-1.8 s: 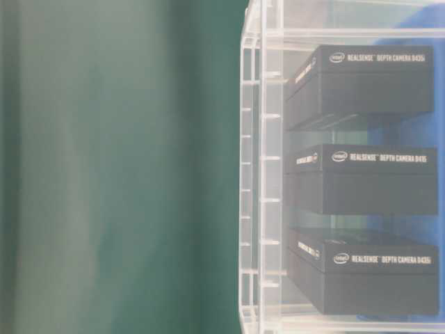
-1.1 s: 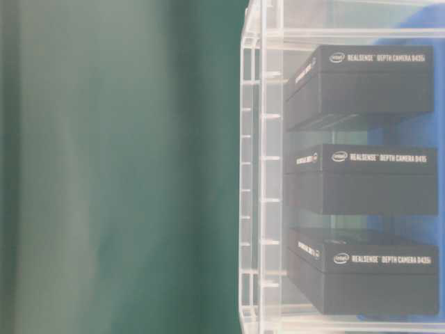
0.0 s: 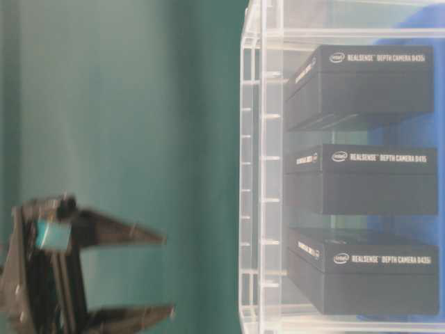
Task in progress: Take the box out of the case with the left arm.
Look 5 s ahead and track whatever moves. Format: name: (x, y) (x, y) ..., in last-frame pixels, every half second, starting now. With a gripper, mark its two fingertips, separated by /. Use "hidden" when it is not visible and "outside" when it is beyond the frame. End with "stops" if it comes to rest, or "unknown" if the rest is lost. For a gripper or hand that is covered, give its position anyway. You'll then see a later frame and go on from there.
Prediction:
black gripper with teal tape: (165, 240)/(173, 310) (189, 193)/(195, 265) (213, 145)/(217, 221) (213, 145)/(218, 221) (216, 143)/(221, 219) (247, 148)/(252, 224) (275, 148)/(280, 223) (294, 148)/(299, 222) (301, 146)/(308, 215) (305, 139)/(316, 208) (330, 146)/(331, 217)

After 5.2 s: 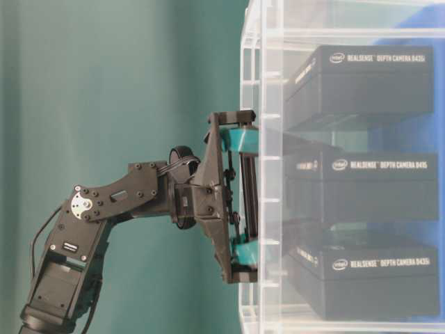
black RealSense D415 box: (364, 187) (347, 194) (274, 194) (170, 193) (126, 200) (131, 202) (133, 202) (134, 203) (137, 204) (126, 200) (85, 226)
black gripper with teal tape: (343, 150)/(338, 223) (324, 157)/(320, 225) (255, 155)/(248, 223) (163, 153)/(153, 225) (126, 161)/(116, 233) (131, 163)/(120, 235) (132, 164)/(122, 235) (134, 164)/(123, 236) (136, 165)/(126, 237) (128, 155)/(116, 238) (92, 151)/(74, 268)

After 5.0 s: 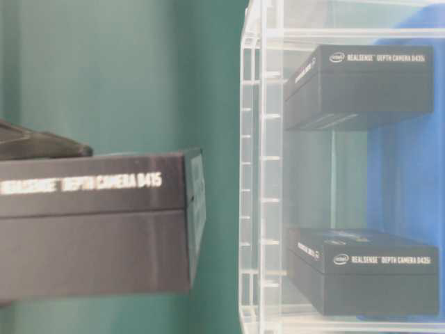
black RealSense D415 box: (85, 225) (63, 265) (122, 274) (370, 266) (414, 250) (419, 233) (421, 227) (421, 216) stops
black gripper with teal tape: (92, 151)/(74, 268) (76, 166)/(57, 315) (132, 160)/(116, 329) (320, 160)/(311, 322) (441, 175)/(428, 307) (444, 165)/(444, 297) (444, 159)/(444, 298) (427, 158)/(431, 298) (355, 167)/(368, 299) (249, 163)/(270, 296) (246, 159)/(268, 293)

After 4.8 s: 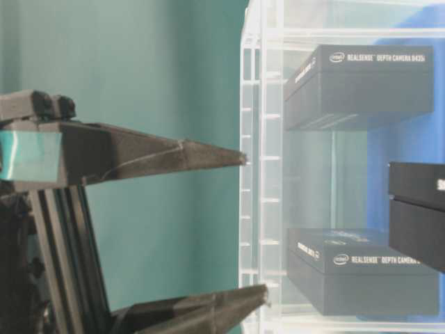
black gripper with teal tape: (246, 159)/(268, 293) outside outside outside outside outside outside outside (190, 330)/(193, 333) (196, 232)/(202, 293) (205, 223)/(208, 296)

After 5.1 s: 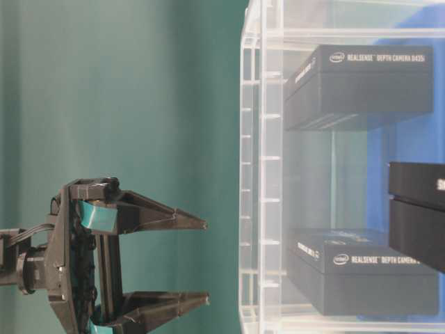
black RealSense D435i box: (363, 271) (363, 271) (363, 271) (363, 271) (363, 271) (363, 271) (363, 271) (362, 270) (361, 269) (343, 263) (230, 269)
black gripper with teal tape: (207, 225)/(209, 299) (211, 227)/(213, 300) (216, 228)/(217, 301) (220, 230)/(222, 303) (257, 230)/(258, 303) (295, 230)/(294, 304) (334, 230)/(330, 305) (333, 231)/(329, 302) (332, 232)/(328, 301) (312, 224)/(310, 291) (208, 229)/(200, 301)

